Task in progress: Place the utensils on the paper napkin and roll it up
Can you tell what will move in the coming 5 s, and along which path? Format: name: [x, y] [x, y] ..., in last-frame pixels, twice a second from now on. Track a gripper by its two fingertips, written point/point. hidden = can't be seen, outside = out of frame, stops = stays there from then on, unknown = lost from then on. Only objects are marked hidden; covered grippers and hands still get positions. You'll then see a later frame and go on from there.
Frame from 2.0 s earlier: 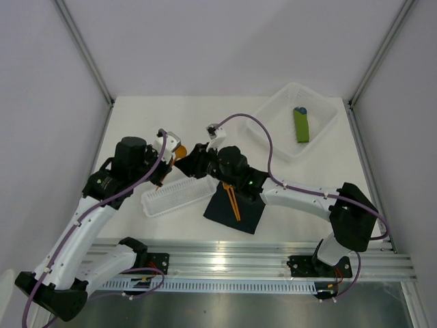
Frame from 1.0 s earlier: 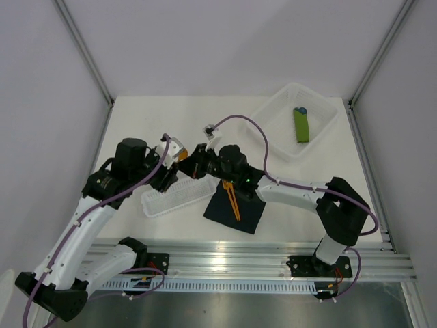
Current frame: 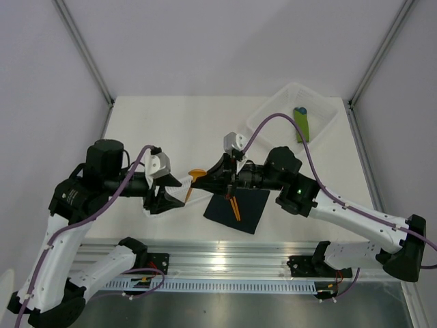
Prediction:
orange plastic spoon: [193, 184] [191, 181] [187, 171] [184, 163] [185, 160] [207, 165] [241, 182] [237, 194] stops
robot's left gripper: [183, 185]/[186, 203] [188, 185]/[190, 194] [189, 186]/[189, 186] [184, 173]/[184, 173] [183, 172]/[183, 172] [168, 159]/[186, 178] [147, 170]/[166, 180] [146, 166]/[166, 176] stops
robot's right gripper: [191, 182]/[191, 182] [188, 181]/[188, 181] [185, 177]/[186, 171] [179, 168]/[185, 164] [179, 158]/[179, 158] [211, 147]/[211, 147] [241, 188]/[241, 188] [235, 191]/[235, 191] [238, 194]/[238, 194] stops

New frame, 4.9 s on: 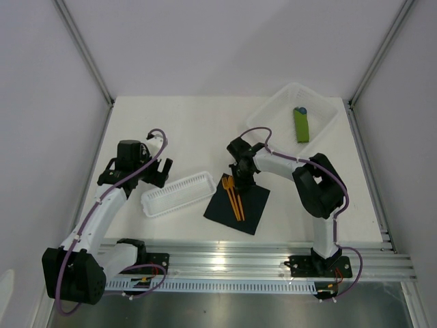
robot's left gripper: [147, 167]/[167, 177] [147, 167]/[167, 177] [147, 167]/[167, 177] [149, 169]/[168, 179] [181, 172]/[189, 184] [209, 194]/[212, 205] [204, 195]/[209, 204] [202, 191]/[206, 199] [209, 198]/[213, 207] stops
robot's right gripper: [238, 194]/[238, 194] [237, 195]/[238, 194] [236, 194]/[238, 194] [235, 190]/[239, 189] [261, 213]/[261, 213] [263, 232]/[263, 232] [259, 230]/[259, 230] [256, 231]/[256, 231] [252, 230]/[252, 230] [242, 217]/[242, 217] [238, 210]/[238, 210]

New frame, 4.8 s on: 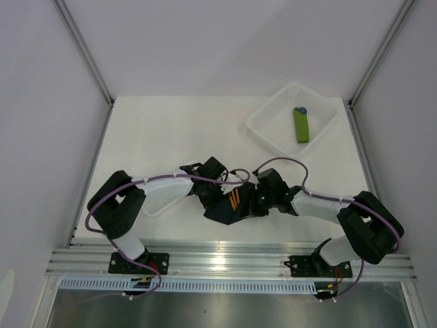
robot's left gripper: [210, 197]/[213, 206] [210, 197]/[214, 206] [227, 201]/[229, 212] [232, 212]/[233, 222] [232, 214]/[234, 223] [233, 211]/[235, 220] [233, 213]/[235, 219] [234, 211]/[235, 215] stops
robot's right gripper: [241, 215]/[241, 215] [238, 211]/[238, 211] [237, 211]/[237, 211] [237, 209]/[237, 209] [238, 209]/[238, 209] [239, 209]/[239, 209] [239, 209]/[239, 209] [242, 206]/[242, 206] [249, 207]/[249, 207] [255, 207]/[255, 207] [261, 207]/[261, 207]

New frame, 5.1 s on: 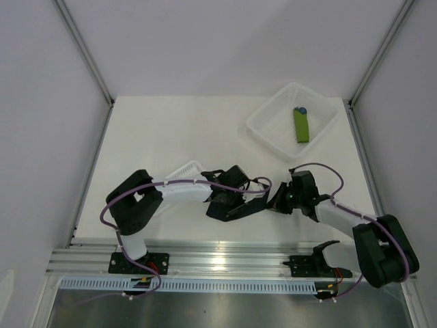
robot's right gripper: [265, 206]/[265, 206] [265, 199]/[268, 201] [263, 199]/[264, 201] [260, 197]/[262, 199] [265, 198]/[269, 202] [259, 204]/[263, 209] [258, 198]/[262, 204] [260, 197]/[262, 199] [261, 201]/[261, 201] [257, 202]/[257, 202] [250, 202]/[250, 202]

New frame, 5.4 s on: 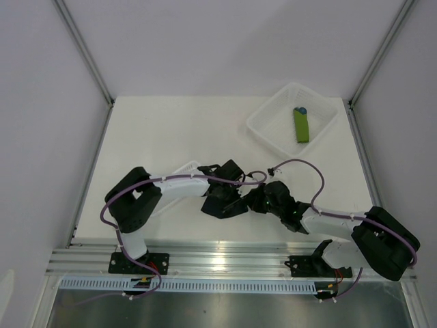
dark navy paper napkin: [229, 198] [227, 197] [225, 195] [224, 195] [222, 194] [217, 193] stops
robot's left gripper: [229, 207]/[231, 212] [227, 206]/[229, 210] [226, 205]/[229, 210] [221, 199]/[227, 211] [222, 189]/[230, 200] [216, 181]/[226, 191] [212, 179]/[224, 190] [214, 178]/[226, 190] [221, 173]/[233, 184] [225, 179]/[237, 190] [225, 190]/[227, 192]
robot's right gripper: [246, 201]/[246, 201] [239, 207]/[240, 207] [234, 207]/[236, 207] [234, 208]/[236, 208] [232, 209]/[236, 208] [222, 206]/[227, 205] [222, 209]/[226, 207] stops

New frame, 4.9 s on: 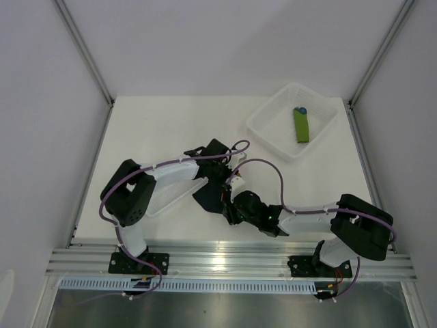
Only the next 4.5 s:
robot's left gripper: [226, 188]/[229, 192] [224, 188]/[226, 190] [221, 188]/[224, 191] [220, 187]/[224, 191] [217, 183]/[227, 193] [219, 188]/[226, 196] [221, 190]/[221, 190] [219, 193]/[219, 193] [216, 193]/[218, 195] [214, 192]/[218, 196]
robot's right gripper: [223, 212]/[229, 209] [225, 211]/[231, 207] [233, 200]/[236, 199] [230, 199]/[230, 199] [228, 200]/[228, 200] [229, 198]/[229, 198] [230, 199]/[230, 199] [227, 196]/[227, 196] [221, 197]/[221, 197] [222, 196]/[222, 196]

